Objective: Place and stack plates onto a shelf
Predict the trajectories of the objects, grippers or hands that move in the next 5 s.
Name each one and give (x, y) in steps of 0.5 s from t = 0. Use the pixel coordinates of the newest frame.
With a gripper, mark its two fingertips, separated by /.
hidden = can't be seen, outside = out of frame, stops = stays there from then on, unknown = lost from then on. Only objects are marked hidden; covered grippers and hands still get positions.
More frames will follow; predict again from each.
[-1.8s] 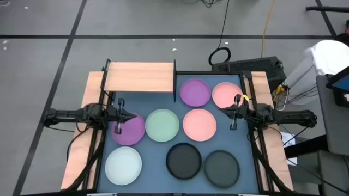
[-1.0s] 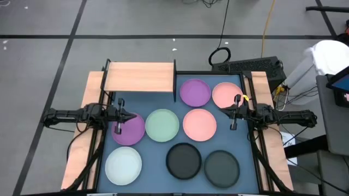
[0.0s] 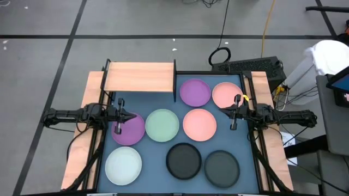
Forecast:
robot's left gripper: (136, 117)/(136, 117) (136, 117)/(136, 117) (136, 117)/(136, 117) (136, 117)/(136, 117) (136, 117)/(136, 117) (136, 117)/(136, 117) (136, 117)/(136, 117) (135, 115)/(135, 115) (135, 115)/(135, 115) (132, 111)/(132, 111) (133, 105)/(133, 105)
robot's right gripper: (218, 110)/(218, 110) (218, 110)/(218, 110) (218, 110)/(218, 110) (218, 110)/(218, 110) (219, 108)/(219, 108) (221, 104)/(221, 104) (220, 97)/(220, 97) (215, 97)/(215, 97) (209, 106)/(209, 106) (209, 110)/(209, 110) (208, 110)/(208, 110)

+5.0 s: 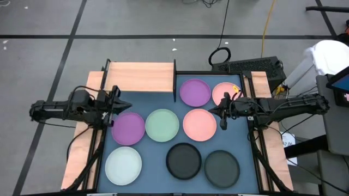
robot's left gripper: (133, 105)/(133, 105) (148, 116)/(148, 116) (155, 133)/(155, 133) stops
robot's right gripper: (208, 110)/(208, 110) (210, 117)/(210, 117) (209, 125)/(209, 125) (207, 126)/(207, 126) (206, 139)/(206, 139) (200, 152)/(200, 149) (194, 168)/(193, 163) (198, 176)/(197, 171) (196, 179)/(194, 174) stops

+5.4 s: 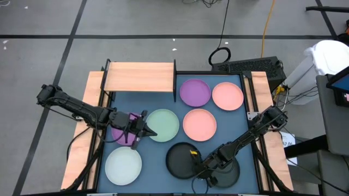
black plate: (183, 161) (183, 160) (183, 160) (183, 159) (184, 159) (184, 146) (183, 128) (179, 104) (171, 77) (164, 65) (158, 68)
robot's left gripper: (157, 135)/(157, 135) (157, 135)/(157, 135) (157, 135)/(157, 135) (157, 135)/(157, 135) (157, 135)/(157, 135) (156, 132)/(156, 132) (152, 127)/(152, 127) (146, 125)/(146, 125) (146, 130)/(146, 130) stops
robot's right gripper: (195, 175)/(194, 173) (195, 176)/(193, 173) (195, 174)/(194, 171) (194, 175)/(194, 174) (194, 174)/(194, 174) (193, 163)/(193, 163) (189, 147)/(189, 147) (182, 123)/(182, 123) (174, 93)/(174, 93) (163, 81)/(163, 81) (155, 86)/(155, 86)

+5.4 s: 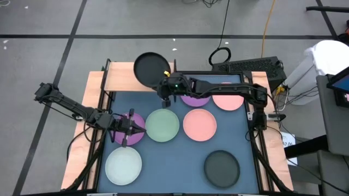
robot's left gripper: (146, 131)/(146, 131) (146, 131)/(146, 131) (146, 131)/(146, 131) (146, 131)/(146, 131) (146, 131)/(146, 131) (146, 131)/(146, 131) (146, 131)/(146, 131) (147, 125)/(147, 125) (148, 122)/(148, 122) stops
robot's right gripper: (153, 87)/(153, 87) (152, 87)/(152, 87) (153, 87)/(153, 87) (154, 89)/(154, 89) (155, 87)/(155, 87) (156, 88)/(156, 87) (157, 88)/(157, 87) (164, 80)/(165, 77) (160, 82)/(160, 81) (162, 86)/(162, 84) (163, 88)/(163, 84)

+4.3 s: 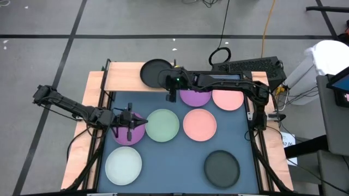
black plate: (157, 73) (157, 73) (158, 73) (165, 72) (164, 73) (161, 75) stops
robot's right gripper: (161, 84)/(161, 84) (163, 87)/(163, 82) (164, 88)/(164, 86) (164, 87)/(164, 87) (163, 87)/(163, 87) (163, 89)/(163, 89) (162, 90)/(162, 88) (171, 93)/(171, 87) (184, 95)/(186, 91) (185, 76)/(185, 76) (181, 74)/(181, 74)

